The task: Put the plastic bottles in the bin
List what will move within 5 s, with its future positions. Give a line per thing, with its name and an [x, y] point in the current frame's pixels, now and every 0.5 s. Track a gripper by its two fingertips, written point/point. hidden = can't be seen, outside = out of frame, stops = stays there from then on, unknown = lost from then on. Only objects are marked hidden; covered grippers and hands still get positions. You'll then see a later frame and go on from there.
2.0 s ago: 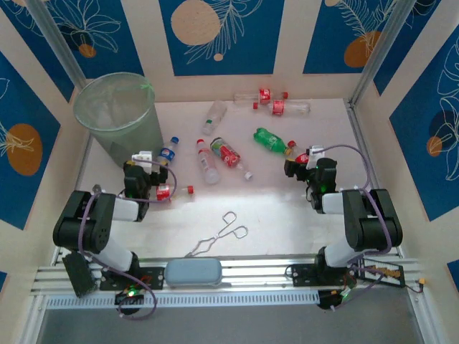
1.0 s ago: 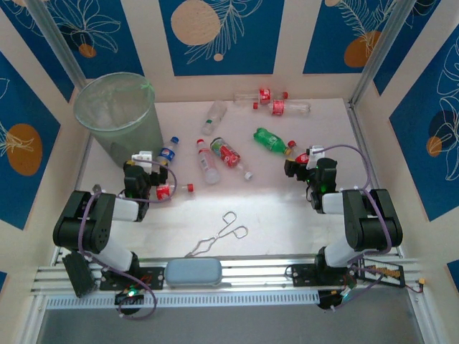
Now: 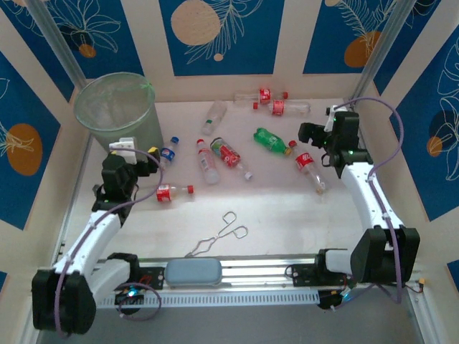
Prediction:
clear cola bottle with red label: [308, 168] [310, 166] [312, 165] [313, 163] [279, 154] [257, 149] [253, 149] [237, 126] [174, 84] [110, 81] [119, 96]
robot's left gripper: [126, 151]/[152, 149] [161, 164]/[185, 162] [188, 166]/[208, 161] [200, 158]/[218, 152] [239, 155]/[254, 148] [248, 154]/[260, 147] [251, 152]/[258, 147] [249, 136]/[258, 134] [163, 73]/[175, 70] [88, 77]/[103, 72] [111, 97]/[124, 94]
robot's right gripper: [306, 129]/[332, 134] [304, 167]/[328, 174] [307, 179]/[326, 185] [307, 179]/[319, 182] [268, 164]/[276, 165] [251, 172]/[257, 172] [248, 171]/[256, 171] [267, 161]/[281, 162] [273, 165]/[287, 171] stops

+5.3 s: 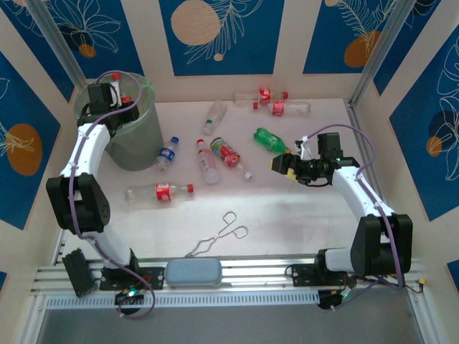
clear cola bottle with red label: [124, 105] [127, 106] [129, 120] [129, 129] stops
robot's left gripper: [121, 113]/[133, 110] [124, 113]/[136, 110] [123, 114]/[141, 110] [121, 113]/[141, 109] [103, 101]/[128, 97] [138, 121]/[163, 120] [181, 156]/[200, 152] [193, 150]/[209, 144] [205, 150]/[219, 143] [205, 147]/[219, 140] [210, 145]/[223, 137]
robot's right gripper: [271, 167]/[285, 174] [270, 167]/[285, 174] [270, 169]/[285, 175] [272, 168]/[288, 174] [280, 145]/[302, 146] [269, 145]/[291, 141] [267, 153]/[284, 149] [271, 153]/[284, 150] [270, 146]/[288, 143] [266, 151]/[281, 148] [269, 150]/[281, 148]

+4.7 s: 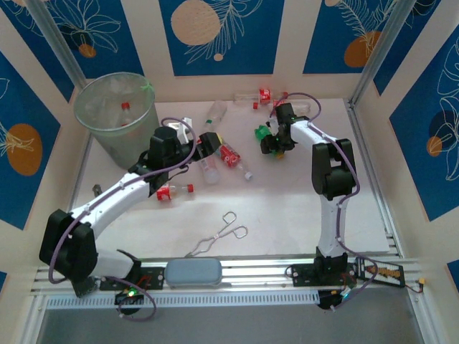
green bottle with yellow cap: [269, 140] [273, 138] [255, 148] [253, 146] [252, 143] [194, 101] [133, 83] [121, 103] [127, 121] [140, 141] [141, 143]
robot's left gripper: [206, 147]/[220, 139] [214, 142]/[226, 134] [236, 143]/[248, 134] [245, 144]/[254, 137] [246, 137]/[253, 133] [190, 88]/[197, 83] [102, 77]/[111, 68] [106, 97]/[117, 91] [122, 112]/[134, 109] [130, 123]/[142, 120] [130, 124]/[144, 121]
robot's right gripper: [267, 150]/[279, 148] [271, 148]/[283, 147] [253, 160]/[263, 160] [248, 158]/[257, 158] [244, 155]/[260, 153] [264, 157]/[281, 156] [265, 162]/[282, 162] [265, 161]/[282, 161] [266, 160]/[283, 161] [270, 154]/[287, 157] [280, 143]/[297, 151]

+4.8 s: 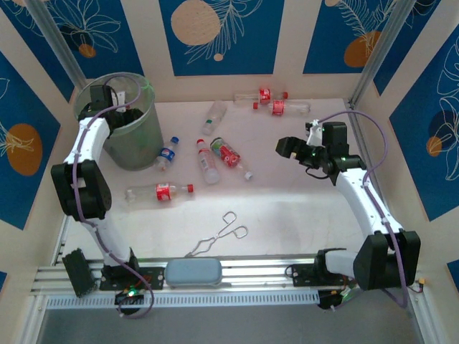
clear cola bottle with red label: [283, 107] [283, 107] [283, 107] [283, 107] [283, 108] [283, 110] [283, 120] [284, 122] [285, 121] [289, 129] [288, 133]
robot's left gripper: [131, 124]/[143, 121] [127, 124]/[146, 119] [97, 101]/[123, 96] [135, 131]/[158, 129] [130, 134]/[154, 132] [129, 132]/[153, 129] [135, 132]/[158, 128] [130, 134]/[154, 131] stops
robot's right gripper: [278, 147]/[295, 153] [286, 131]/[301, 142] [299, 111]/[310, 126] [301, 103]/[312, 120] [297, 105]/[310, 122] [296, 109]/[310, 124] [296, 107]/[312, 123] [286, 116]/[301, 132] [288, 116]/[302, 132] [294, 124]/[309, 140] [281, 129]/[296, 143]

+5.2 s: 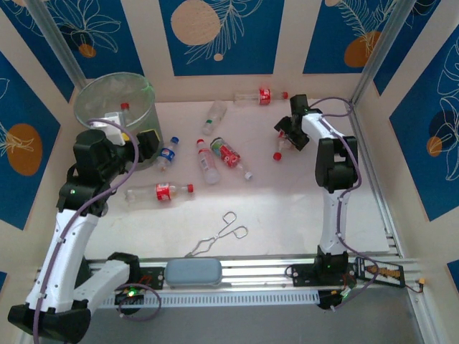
clear cola bottle with red label: [286, 134] [290, 145] [278, 139] [252, 155] [247, 154] [241, 153] [233, 136] [208, 106] [133, 78] [114, 84] [123, 101]
robot's left gripper: [129, 135]/[153, 132] [141, 141]/[161, 136] [176, 140]/[195, 137] [215, 140]/[233, 138] [230, 147]/[247, 144] [235, 143]/[245, 141] [236, 138]/[245, 137] [201, 83]/[209, 82] [92, 45]/[104, 41] [105, 75]/[115, 73] [122, 98]/[130, 97]
robot's right gripper: [281, 132]/[296, 145] [285, 143]/[297, 152] [274, 135]/[285, 139] [247, 161]/[255, 158] [238, 159]/[244, 155] [236, 161]/[242, 156] [235, 163]/[246, 153] [254, 152]/[271, 145] [258, 155]/[277, 151] [264, 155]/[284, 154] [274, 153]/[293, 156]

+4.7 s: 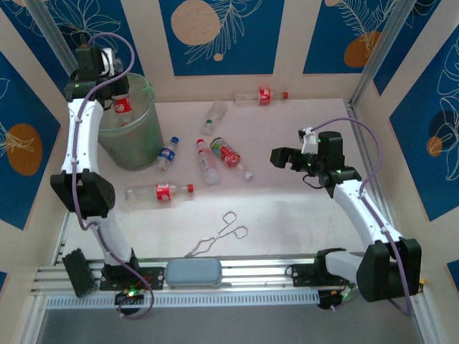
clear cola bottle with red label: [121, 95] [124, 105] [127, 115] [129, 121] stops
clear cola bottle with red label: [260, 97] [260, 97] [260, 97] [260, 97] [260, 97] [260, 97] [255, 97] [249, 97] [242, 97] stops
robot's left gripper: [112, 84]/[122, 82] [127, 109]/[135, 108] [132, 119]/[141, 118] [118, 106]/[141, 104] [126, 112]/[153, 111] [141, 125]/[166, 124] [148, 123]/[171, 121] [152, 124]/[175, 122] [152, 127]/[175, 125] [152, 127]/[175, 125] [195, 109]/[217, 112]
robot's right gripper: [272, 154]/[291, 156] [276, 151]/[294, 154] [276, 141]/[293, 148] [290, 101]/[302, 114] [286, 90]/[293, 99] [285, 90]/[289, 104] [281, 84]/[284, 98] [265, 88]/[270, 99] [233, 106]/[246, 111] [266, 92]/[279, 99] [259, 99]/[271, 108]

